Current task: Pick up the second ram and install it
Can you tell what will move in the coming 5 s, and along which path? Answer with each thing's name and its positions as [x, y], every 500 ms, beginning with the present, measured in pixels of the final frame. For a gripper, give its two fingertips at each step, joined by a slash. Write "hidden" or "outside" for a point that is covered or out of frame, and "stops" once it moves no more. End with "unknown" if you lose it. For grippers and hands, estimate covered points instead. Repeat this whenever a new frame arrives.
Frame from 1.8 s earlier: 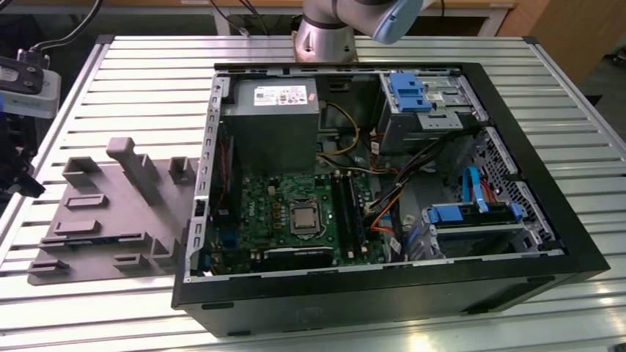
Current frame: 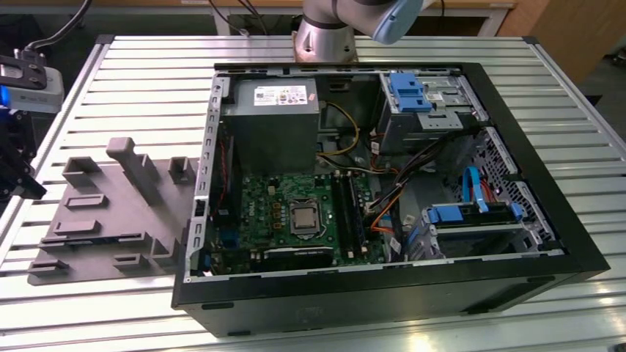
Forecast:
gripper: [34, 199]/[34, 200] [35, 200]/[34, 200] [36, 201]/[35, 201] [37, 201]/[36, 202] [38, 202]/[38, 203] [39, 203]/[39, 204] [40, 204]/[40, 205] [41, 205]/[41, 206] stops

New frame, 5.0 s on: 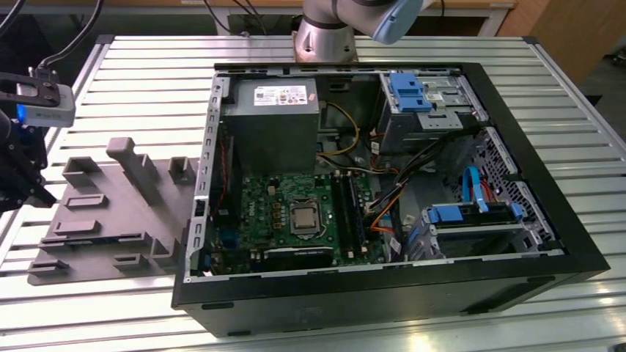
gripper: [45, 208]/[45, 208] [46, 209]/[45, 209] [46, 209]/[46, 210] [47, 210]/[47, 210] [48, 210]/[48, 211] [48, 211]/[48, 211] [49, 212]/[49, 212] [51, 213]/[51, 213] [52, 214]/[52, 215] stops

